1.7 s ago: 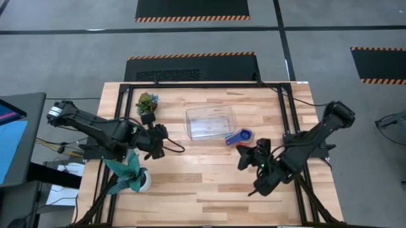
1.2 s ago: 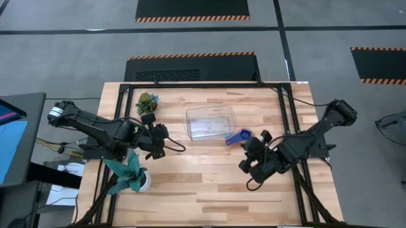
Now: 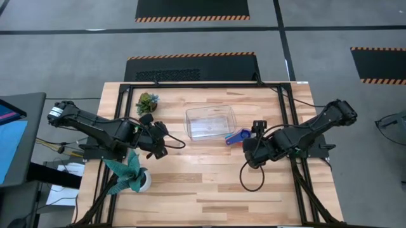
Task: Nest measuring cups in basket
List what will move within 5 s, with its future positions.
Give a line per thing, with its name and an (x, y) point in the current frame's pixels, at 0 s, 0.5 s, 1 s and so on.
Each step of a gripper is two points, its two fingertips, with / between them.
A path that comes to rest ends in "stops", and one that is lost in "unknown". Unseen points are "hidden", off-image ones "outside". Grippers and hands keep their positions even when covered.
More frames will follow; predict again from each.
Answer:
robot's right gripper: (250, 146)/(250, 131) (249, 148)/(248, 134) (247, 147)/(246, 133) (246, 147)/(246, 134) (245, 146)/(244, 132) (245, 148)/(243, 134) (243, 143)/(242, 131) (241, 142)/(242, 133) (242, 140)/(242, 135) (241, 141)/(241, 136) (244, 146)/(244, 141)

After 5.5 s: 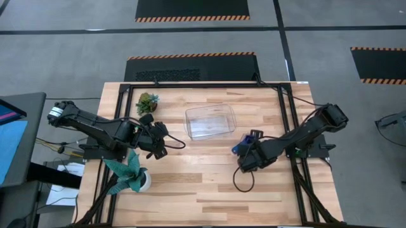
stack of colorful measuring cups: (245, 144) (244, 144) (234, 138) (221, 131) (210, 124) stops
robot's left gripper: (166, 134)/(166, 134) (166, 134)/(166, 134) (166, 134)/(166, 134) (166, 134)/(166, 134) (166, 134)/(166, 134) (166, 135)/(166, 135) (166, 135)/(166, 135) (157, 152)/(157, 152) (147, 154)/(147, 154) (138, 142)/(138, 142) (148, 147)/(148, 147)
robot's right gripper: (247, 148)/(248, 143) (247, 148)/(248, 143) (227, 143)/(228, 137) (213, 129)/(214, 124) (209, 130)/(211, 125) (209, 128)/(212, 121) (206, 125)/(210, 117) (207, 138)/(212, 129) (224, 153)/(225, 141) (241, 167)/(240, 153) (255, 161)/(251, 151)

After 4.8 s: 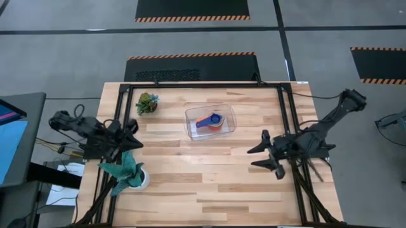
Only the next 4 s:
robot's left gripper: (144, 146)/(144, 146) (151, 142)/(151, 142) (155, 131)/(155, 131) (158, 135)/(158, 135) (160, 135)/(160, 135) stops
robot's right gripper: (251, 164)/(248, 153) (257, 159)/(253, 148) (259, 152)/(256, 143) (260, 156)/(255, 147) (258, 153)/(254, 144) stops

